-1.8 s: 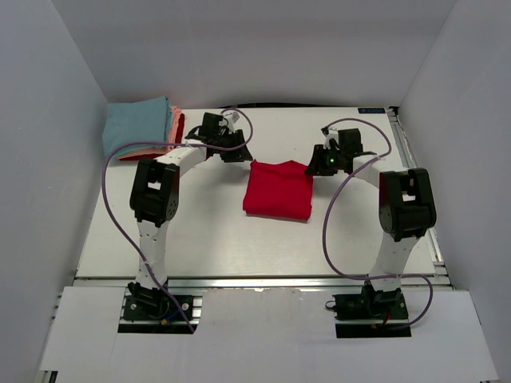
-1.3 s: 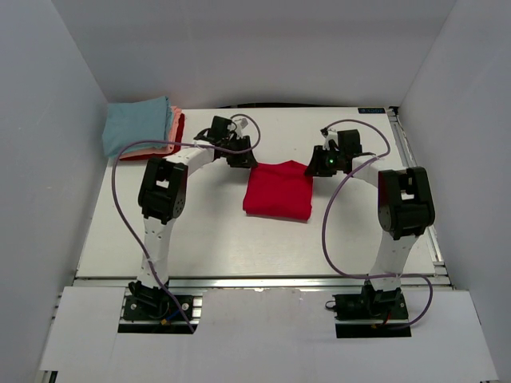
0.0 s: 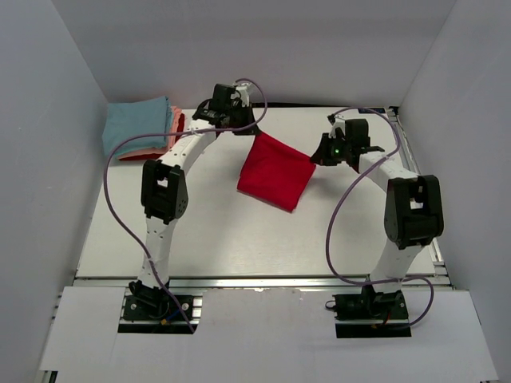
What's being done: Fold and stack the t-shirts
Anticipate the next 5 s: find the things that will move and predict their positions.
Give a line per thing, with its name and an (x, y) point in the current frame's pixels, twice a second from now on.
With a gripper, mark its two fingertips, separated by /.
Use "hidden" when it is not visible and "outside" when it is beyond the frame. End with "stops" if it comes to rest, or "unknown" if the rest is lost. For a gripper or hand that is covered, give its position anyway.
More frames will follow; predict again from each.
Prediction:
robot's left gripper: (259, 133)/(259, 133) (248, 143)/(260, 142) (232, 155)/(244, 154) (242, 169)/(250, 166) (249, 181)/(256, 178) (246, 190)/(254, 187) (252, 173)/(259, 170) (253, 182)/(260, 180) (253, 183)/(259, 182) (257, 183)/(260, 182) (259, 181)/(259, 181)
robot's right gripper: (311, 160)/(311, 160) (312, 160)/(312, 160) (312, 136)/(327, 138) (314, 175)/(327, 179) (310, 184)/(320, 189) (308, 188)/(319, 192) (308, 188)/(318, 192) (309, 183)/(318, 186) (310, 182)/(317, 185) (312, 183)/(319, 185) (314, 185)/(317, 186)

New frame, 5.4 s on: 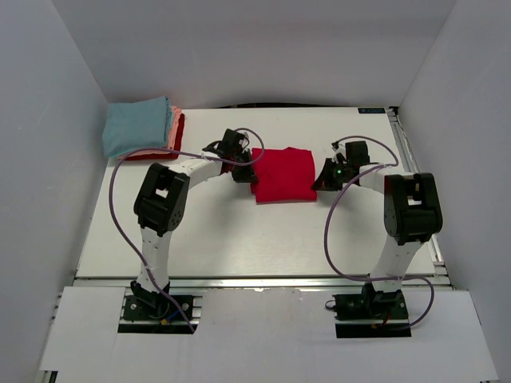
folded bright red t-shirt: (284, 175) (283, 176) (282, 176) (282, 176) (281, 176) (280, 176) (287, 175) (288, 171) (249, 160) (210, 149) (170, 130)
robot's left gripper: (258, 181)/(258, 181) (250, 183)/(251, 183) (246, 166)/(258, 164) (243, 177)/(255, 175) (249, 182)/(261, 180) (244, 182)/(253, 181) (256, 180)/(268, 178) (275, 180)/(275, 180) (218, 168)/(218, 168) (184, 134)/(184, 134) (158, 113)/(158, 113)
robot's right gripper: (312, 187)/(312, 187) (312, 188)/(312, 188) (308, 179)/(319, 182) (310, 168)/(323, 171) (310, 166)/(323, 168) (310, 162)/(322, 164) (309, 162)/(321, 164) (309, 163)/(321, 164) (312, 158)/(324, 159) (313, 159)/(325, 161) (311, 163)/(322, 165)

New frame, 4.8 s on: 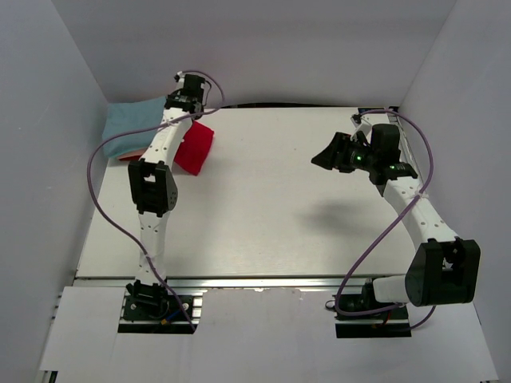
folded bright red t-shirt: (190, 143) (170, 128) (166, 120) (160, 111) (149, 110) (143, 115) (140, 119) stops
robot's left gripper: (170, 124)/(170, 124) (158, 108)/(158, 108) (155, 94)/(155, 94) (149, 86)/(149, 86) (127, 87)/(127, 87) (120, 104)/(120, 104) (114, 115)/(114, 115) (101, 126)/(111, 122) (91, 94)/(107, 86) (133, 115)/(143, 108) (154, 128)/(162, 123)
robot's right gripper: (312, 160)/(324, 161) (310, 169)/(321, 171) (308, 171)/(319, 173) (307, 171)/(318, 174) (306, 174)/(316, 177) (301, 177)/(312, 179) (288, 182)/(300, 183) (274, 183)/(286, 183) stops

